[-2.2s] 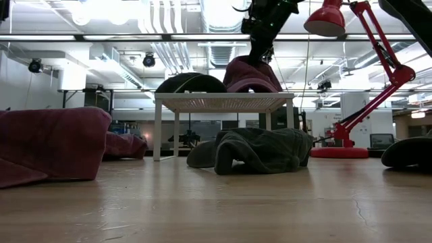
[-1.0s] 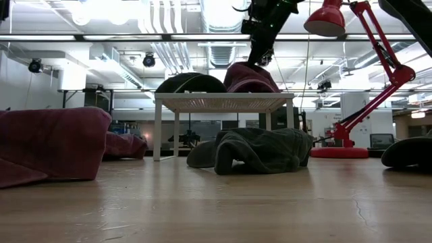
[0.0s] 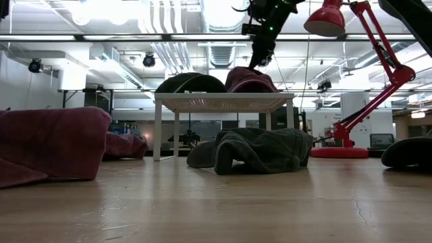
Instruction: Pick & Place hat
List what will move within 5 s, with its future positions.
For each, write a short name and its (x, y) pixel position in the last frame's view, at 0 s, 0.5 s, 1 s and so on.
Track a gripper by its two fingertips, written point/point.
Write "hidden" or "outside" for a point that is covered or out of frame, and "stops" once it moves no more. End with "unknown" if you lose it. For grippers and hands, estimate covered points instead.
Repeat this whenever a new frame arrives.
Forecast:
robot's right gripper: (248, 70)/(248, 69) (248, 70)/(248, 68) (244, 55)/(245, 52) (239, 36)/(249, 43) (260, 35)/(275, 35) (265, 52)/(277, 41) (263, 63)/(275, 51) (260, 69)/(270, 57) (266, 45)/(280, 35) outside outside

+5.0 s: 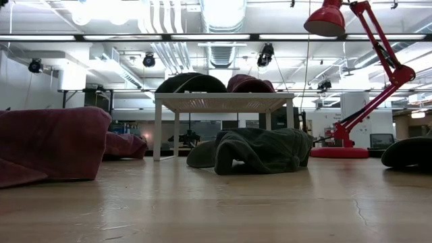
dark green cap: (252, 151) (252, 151) (252, 151) (252, 151) (252, 151) (252, 151) (252, 151) (251, 151) (247, 151) (241, 150) (218, 134)
robot's right gripper: outside outside outside outside/(297, 33) (292, 30)/(316, 67) (282, 82)/(307, 113) (276, 125)/(302, 147) (289, 141)/(316, 157) (259, 155)/(285, 170) (259, 158)/(277, 169) (230, 110)/(230, 111)

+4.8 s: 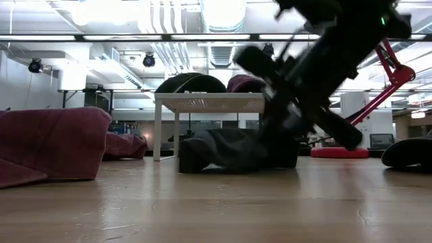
dark green cap: (238, 149) (189, 111) (201, 37) (209, 1) hidden hidden hidden hidden hidden hidden hidden
robot's right gripper: (251, 145)/(252, 146) (204, 59)/(204, 59) outside outside outside outside outside outside outside outside outside

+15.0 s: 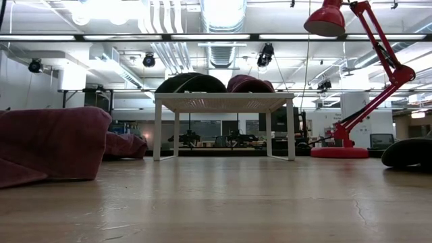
dark green cap: hidden hidden hidden hidden (187, 1) (190, 10) (194, 23) (195, 37) (192, 48) (189, 60) (190, 65)
robot's left gripper: outside outside outside outside outside outside outside outside (198, 5)/(198, 3) (201, 29)/(200, 25) (201, 43)/(201, 40)
robot's right gripper: outside outside outside outside/(269, 2) (293, 12)/(283, 28) (306, 28)/(298, 40) (313, 43)/(304, 54) (313, 44)/(304, 54) (312, 42)/(303, 53) (307, 38)/(300, 48) (307, 40)/(299, 51)

